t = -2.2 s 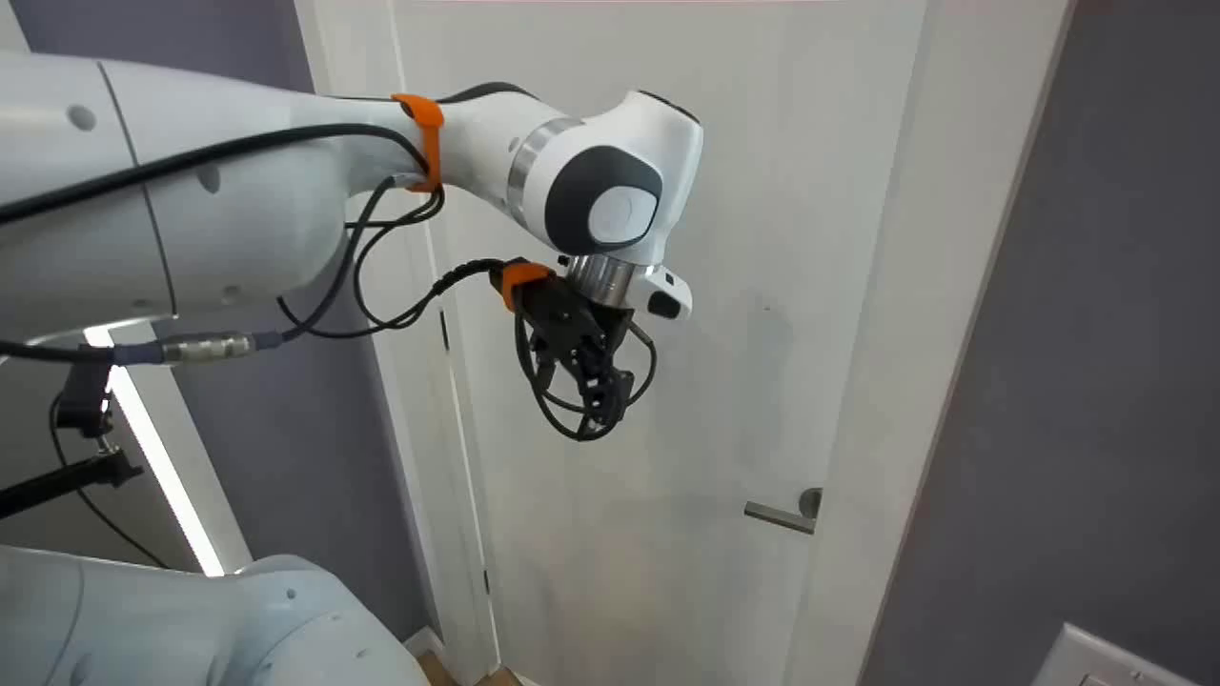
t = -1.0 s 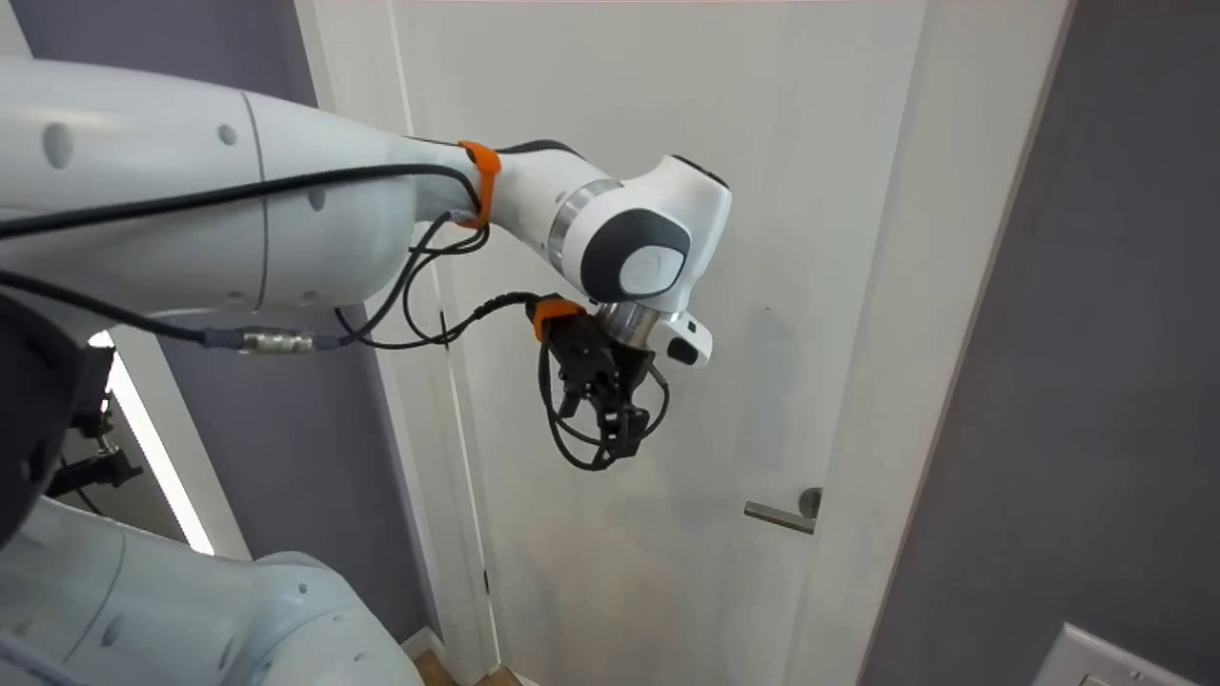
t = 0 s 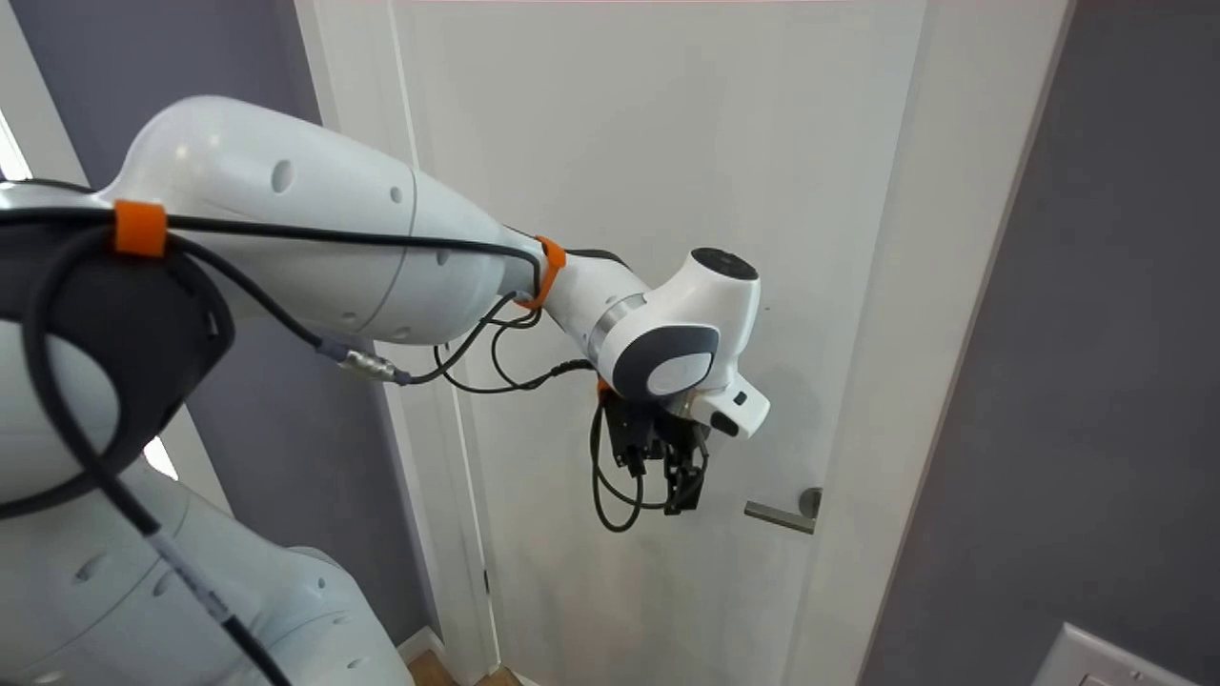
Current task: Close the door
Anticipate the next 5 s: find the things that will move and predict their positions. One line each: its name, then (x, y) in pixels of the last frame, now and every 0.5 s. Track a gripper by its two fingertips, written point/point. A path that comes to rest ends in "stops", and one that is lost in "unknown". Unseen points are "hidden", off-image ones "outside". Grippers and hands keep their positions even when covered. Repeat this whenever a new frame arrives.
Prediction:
gripper: (673, 511)/(658, 461) (689, 519)/(678, 468) (723, 533)/(717, 481) (745, 535)/(742, 484) (758, 543)/(758, 492) (760, 548)/(761, 497) (766, 560)/(768, 509) (771, 571)/(773, 519) (772, 590)/(773, 537) (756, 604)/(763, 553) (727, 620)/(743, 572)

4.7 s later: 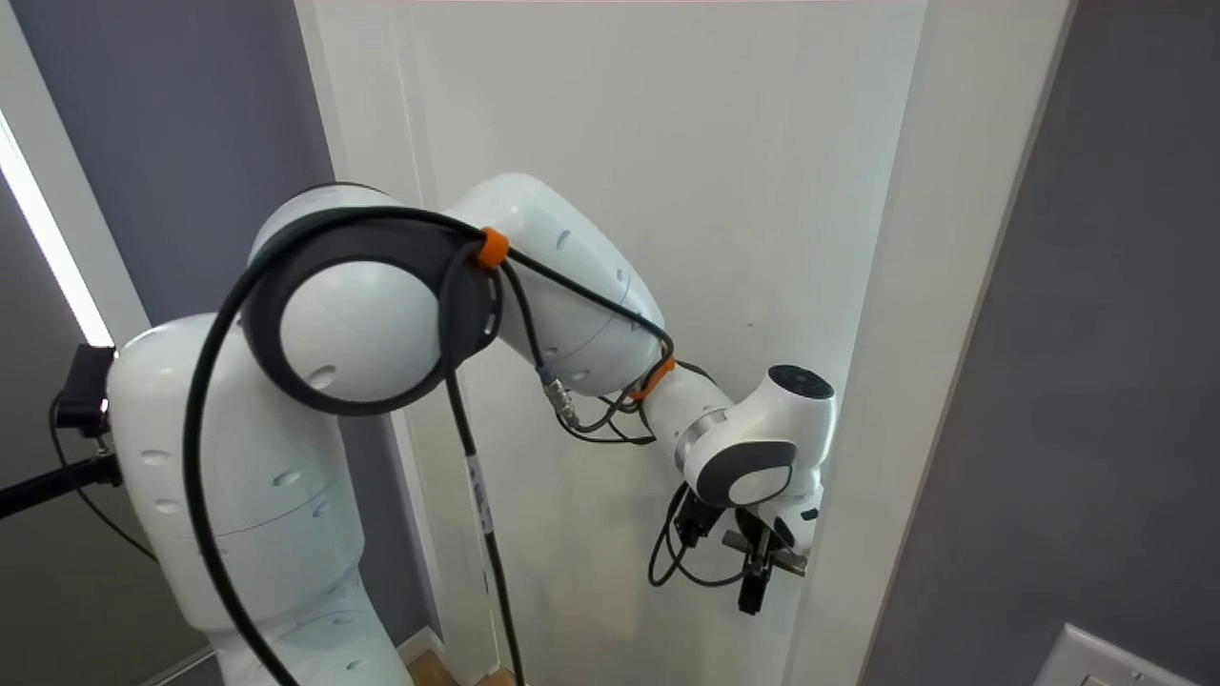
gripper: (749, 609)/(759, 559) (715, 627)/(734, 580) (692, 657)/(719, 609) (692, 656)/(719, 609) (684, 642)/(709, 593) (671, 629)/(691, 577) (648, 621)/(660, 567) (669, 611)/(676, 553) (699, 590)/(695, 523) (697, 573)/(684, 502) (694, 573)/(675, 499)

